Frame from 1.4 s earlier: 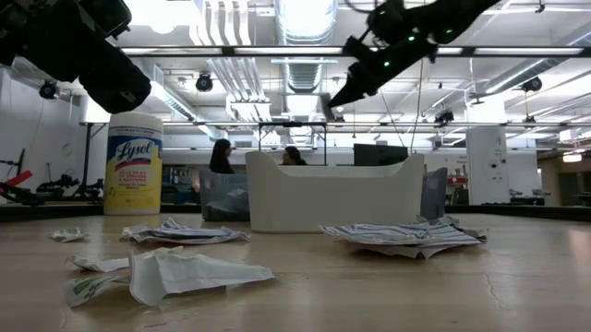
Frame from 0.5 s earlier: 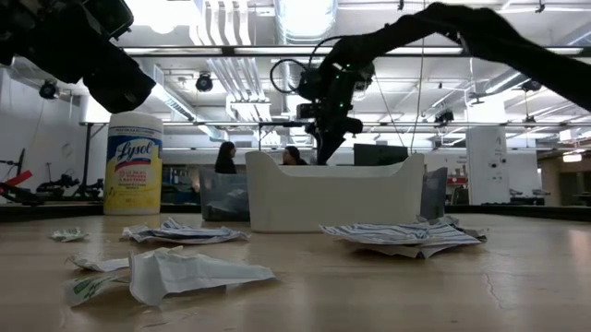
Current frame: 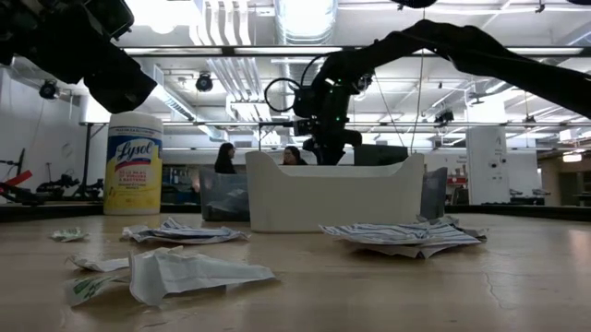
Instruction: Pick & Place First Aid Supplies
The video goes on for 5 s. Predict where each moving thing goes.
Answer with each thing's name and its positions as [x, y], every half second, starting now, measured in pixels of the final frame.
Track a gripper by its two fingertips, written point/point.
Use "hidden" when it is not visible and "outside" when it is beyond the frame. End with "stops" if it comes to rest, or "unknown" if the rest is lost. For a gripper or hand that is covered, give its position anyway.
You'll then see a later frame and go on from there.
robot's right gripper: [321, 180]/[321, 180] [323, 187]/[323, 187] [321, 187]/[320, 187] [323, 174]/[321, 174] [327, 116]/[327, 116] [344, 30]/[344, 30] outside [432, 5]/[432, 5] [442, 80]/[442, 80] [467, 186]/[467, 187] [458, 205]/[458, 205]

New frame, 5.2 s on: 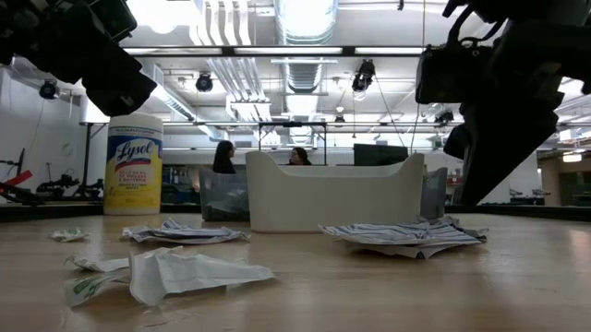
small striped bandage packet: [440, 223] [442, 225] [443, 227] [443, 226] [442, 226] [443, 226] [446, 227] [449, 228] [469, 202] [460, 73] hidden
narrow bandage wrapper: [471, 233] [471, 234] [471, 235] [471, 234] [471, 233] [471, 234] [473, 234] [474, 235] [484, 235] stops
robot's left gripper: [153, 86]/[141, 70] [153, 86]/[141, 70] [153, 86]/[141, 70] [153, 86]/[141, 70] [154, 86]/[142, 71] [154, 86]/[142, 71] [154, 86]/[142, 71] [154, 86]/[142, 71] [154, 86]/[142, 71] [154, 86]/[142, 71] [158, 75]/[147, 59]
robot's right gripper: [462, 204]/[462, 204] [466, 203]/[463, 204] [472, 244]/[460, 243] [470, 223]/[459, 225] [469, 214]/[458, 217] [451, 220]/[441, 222] [452, 235]/[445, 235] [449, 235]/[449, 235] [473, 211]/[473, 211] [483, 51]/[483, 51] outside

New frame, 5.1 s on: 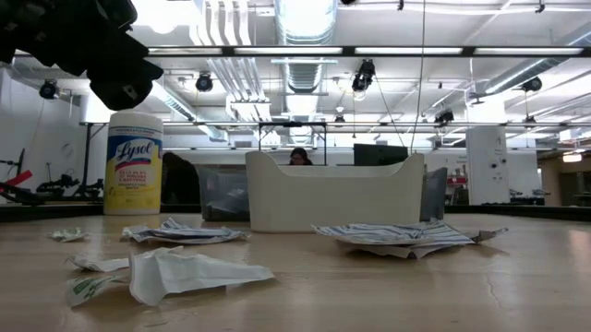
small striped bandage packet: hidden hidden [279, 21] [281, 67] [279, 118] hidden hidden hidden hidden hidden hidden
robot's left gripper: [160, 72]/[148, 55] [160, 70]/[148, 53] [160, 71]/[148, 54] [162, 72]/[152, 56] [168, 76]/[159, 61] [173, 82]/[165, 68] stops
robot's right gripper: outside outside [274, 19]/[274, 19] [288, 58]/[288, 58] [278, 110]/[278, 110] [279, 164]/[279, 164] [288, 179]/[288, 179] [290, 180]/[292, 181] [303, 106]/[304, 108] [357, 41]/[357, 41] [464, 7]/[464, 7]

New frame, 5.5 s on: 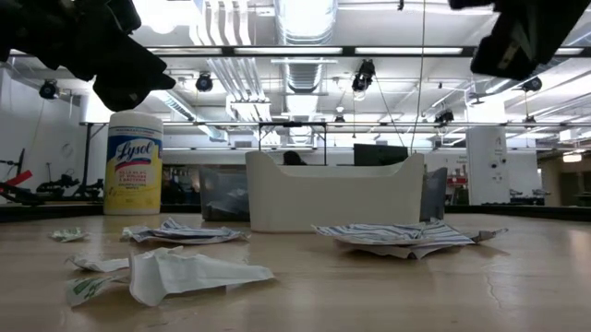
curled bandage packet: [440, 226] [440, 226] [440, 226] [440, 226] [440, 226] [440, 226] [445, 228] [469, 227] [481, 229] [565, 228] [581, 231]
robot's left gripper: [173, 82]/[166, 68] [173, 82]/[166, 69] [173, 82]/[165, 69] [172, 85]/[164, 74] [171, 88]/[162, 78] [170, 91]/[161, 81] stops
robot's right gripper: [539, 60]/[539, 60] [510, 120]/[510, 120] [492, 157]/[492, 158] [467, 184]/[467, 184] [466, 200]/[476, 206] [463, 224]/[478, 229] [480, 245]/[495, 247] [513, 250]/[520, 250] [528, 252]/[529, 252] outside outside

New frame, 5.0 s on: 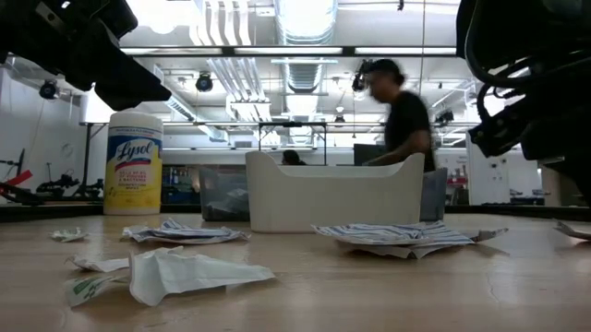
curled bandage packet: [581, 231] [582, 231] [581, 233] [576, 235] [576, 235] [576, 235] [578, 234] [577, 231] [507, 135] [439, 63] [384, 53]
robot's right gripper: outside outside outside outside outside outside outside outside [514, 127]/[514, 127] [443, 57]/[444, 57] [389, 56]/[389, 56]

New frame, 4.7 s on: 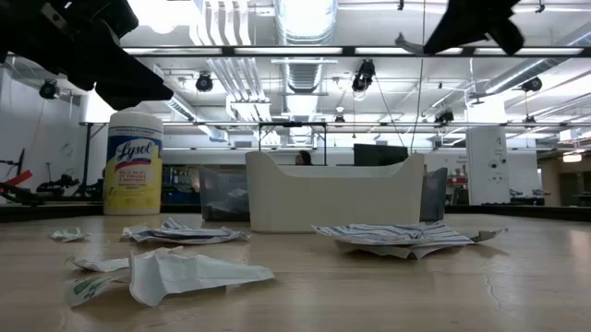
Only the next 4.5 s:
curled bandage packet: [417, 46] [361, 57] [323, 98] hidden hidden hidden hidden hidden hidden hidden
robot's left gripper: [170, 93]/[163, 84] [178, 97]/[174, 90] [178, 98]/[174, 91] [175, 104]/[171, 98] stops
robot's right gripper: [424, 54]/[424, 54] [369, 62]/[369, 62] [321, 99]/[321, 100] [314, 130]/[314, 130] [318, 162]/[318, 162] [329, 181]/[329, 181] [330, 181]/[330, 181] [329, 181]/[329, 181] [326, 183]/[330, 184] [328, 132]/[330, 133]

